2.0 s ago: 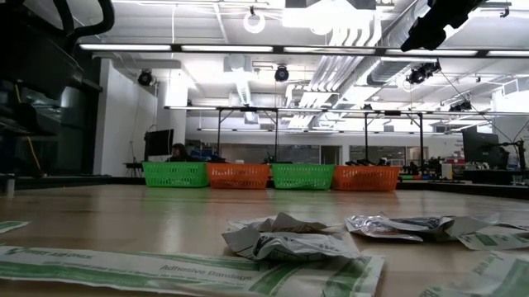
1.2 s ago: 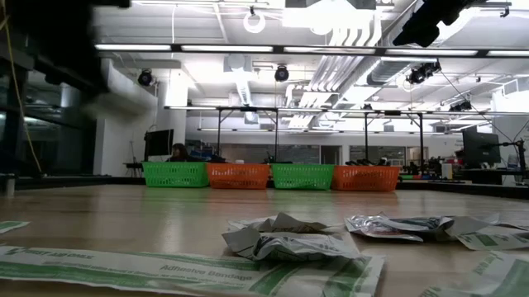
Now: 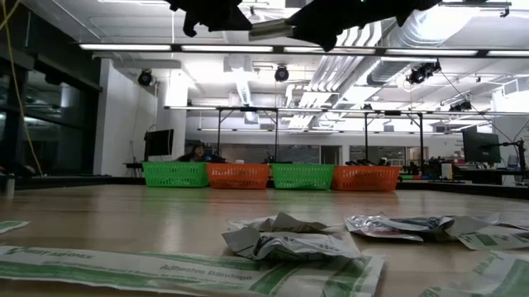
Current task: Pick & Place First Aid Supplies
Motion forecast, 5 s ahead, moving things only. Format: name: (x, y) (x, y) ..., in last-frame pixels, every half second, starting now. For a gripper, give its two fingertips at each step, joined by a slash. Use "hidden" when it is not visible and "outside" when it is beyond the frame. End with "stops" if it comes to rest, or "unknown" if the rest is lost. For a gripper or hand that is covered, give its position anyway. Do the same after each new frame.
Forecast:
white gauze roll: (271, 30) (271, 31) (272, 34) (300, 65) (328, 96) (351, 130) (361, 157) (366, 165) stops
robot's left gripper: (251, 26)/(251, 26) (251, 27)/(251, 27) (252, 29)/(252, 29) (249, 29)/(255, 26) (223, 28)/(233, 27) (229, 51)/(235, 50) (223, 59)/(227, 58) (222, 64)/(225, 62) (224, 63)/(225, 61) (225, 61)/(226, 58) (233, 65)/(230, 62)
robot's right gripper: (285, 23)/(286, 34) (278, 25)/(279, 31) (279, 30)/(279, 30) (285, 38)/(285, 38) (329, 87)/(329, 87) (359, 123)/(359, 123) (359, 157)/(359, 157) (367, 164)/(367, 164) (362, 160)/(373, 162) (357, 123)/(370, 128) (363, 79)/(371, 87)

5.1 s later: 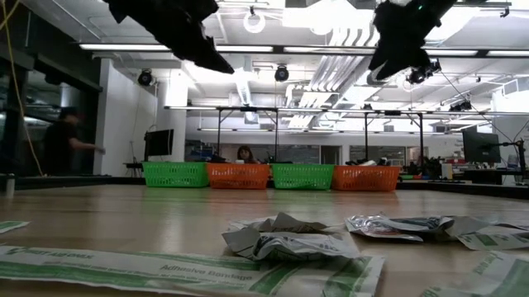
crumpled white paper packet: (279, 224) (279, 224) (279, 224) (279, 224) (279, 224) (281, 221) (302, 219) (317, 224) (319, 224) (343, 222) (353, 222)
silver foil packet: (382, 228) (382, 228) (382, 228) (382, 228) (382, 228) (382, 228) (382, 228) (382, 228) (382, 228) (387, 226) (397, 225)
robot's left gripper: (233, 70)/(229, 67) (241, 89)/(236, 80) (272, 110)/(260, 105) (297, 166)/(265, 177) (276, 211)/(232, 229) (263, 238)/(244, 247) (242, 286)/(241, 286) (262, 246)/(245, 256) (310, 212)/(283, 231) (306, 266)/(277, 285) (284, 287)/(283, 287)
robot's right gripper: (369, 72)/(376, 81) (397, 40)/(398, 52) (414, 20)/(410, 36) (428, 7)/(421, 25) (432, 1)/(424, 21) (430, 1)/(423, 21) stops

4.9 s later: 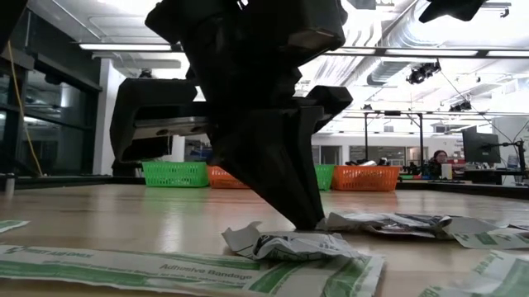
crumpled white paper packet: (354, 222) (352, 221) (311, 213) (303, 162) (291, 119) (263, 122) (241, 134) (245, 153) hidden hidden hidden
silver foil packet: (397, 225) (397, 224) (349, 215) stops
robot's left gripper: (289, 281)/(285, 284) (282, 278)/(281, 278) (276, 216)/(276, 216) (287, 153)/(287, 153) (270, 118)/(270, 118) (249, 122)/(249, 122) (231, 132)/(231, 132) (233, 150)/(233, 150) (240, 154)/(239, 154) (241, 146)/(233, 149) (250, 107)/(243, 109)
robot's right gripper: (427, 3)/(422, 22) (427, 3)/(422, 22) (417, 9)/(412, 27) (410, 27)/(405, 42) (407, 16)/(403, 32) (396, 15)/(396, 28) (386, 25)/(390, 34) (381, 33)/(387, 40) (379, 38)/(385, 45) (379, 40)/(385, 47) (387, 35)/(388, 44)

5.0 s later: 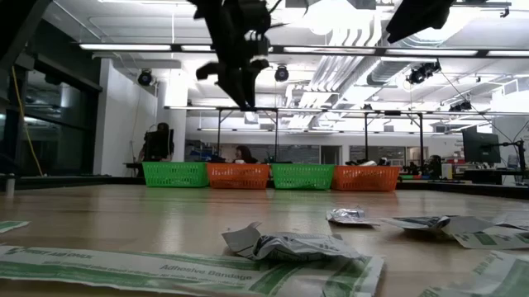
silver foil packet: (351, 217) (351, 217) (351, 217) (351, 217) (351, 217) (351, 217) (350, 216) (349, 213) (330, 210) (312, 165) (266, 78)
robot's left gripper: (250, 107)/(243, 109) (262, 82)/(253, 83) (313, 88)/(307, 85) (342, 153)/(334, 142) (349, 170)/(344, 172) (349, 168)/(350, 170) (342, 206)/(342, 214) (323, 251)/(324, 258) (320, 258)/(320, 258) (305, 159)/(305, 159) (264, 73)/(264, 73)
robot's right gripper: (387, 35)/(388, 44) (416, 11)/(410, 26) outside/(427, 6) outside/(428, 5) outside/(428, 6) outside/(427, 6) outside/(427, 5) outside/(428, 4) outside/(428, 5) outside/(428, 5) outside/(424, 8)

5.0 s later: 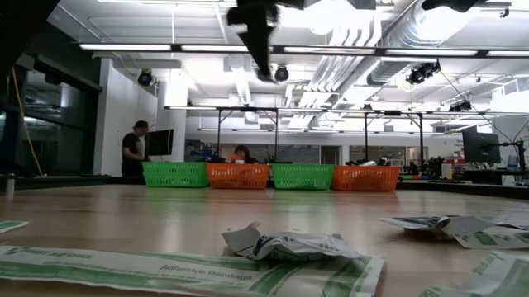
silver foil packet: (266, 78) (228, 79) (260, 101) (290, 88) (308, 70) (318, 55) (328, 39) (328, 39) (330, 47) (313, 103) hidden
robot's left gripper: (264, 73)/(264, 73) (226, 75)/(226, 75) (257, 101)/(257, 101) (286, 88)/(286, 88) (311, 57)/(311, 57) (322, 37)/(322, 37) (324, 34)/(324, 34) (324, 34)/(324, 34) (289, 33)/(291, 36) (242, 8)/(240, 8) outside
robot's right gripper: outside/(424, 8) outside/(414, 12) (409, 3)/(411, 15) (373, 10)/(382, 20) (331, 27)/(342, 37) (325, 33)/(335, 44) (327, 40)/(332, 45) (329, 42)/(329, 42) (332, 51)/(333, 51) (317, 108)/(317, 108) (302, 146)/(302, 146)

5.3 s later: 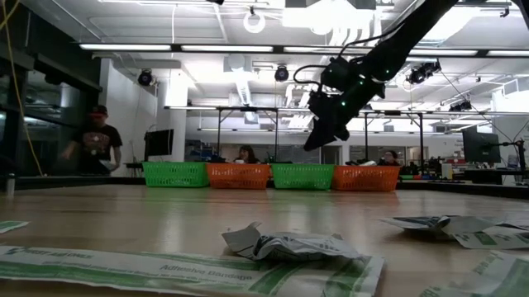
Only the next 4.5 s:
white packet with dark print: (436, 225) (436, 225) (436, 225) (436, 225) (436, 225) (436, 225) (436, 225) (436, 225) (440, 226) (447, 227)
robot's left gripper: outside outside (240, 19)/(231, 13) (277, 31)/(270, 27) (326, 75)/(322, 69) (362, 112)/(365, 94) (379, 159)/(387, 151) (400, 172)/(410, 173) (382, 208)/(414, 191) (394, 245)/(436, 219)
robot's right gripper: (305, 149)/(306, 150) (312, 132)/(315, 134) (354, 102)/(354, 106) (393, 108)/(392, 113) (418, 78)/(415, 85) (444, 61)/(437, 70) (476, 41)/(465, 54) (489, 35)/(475, 49) stops

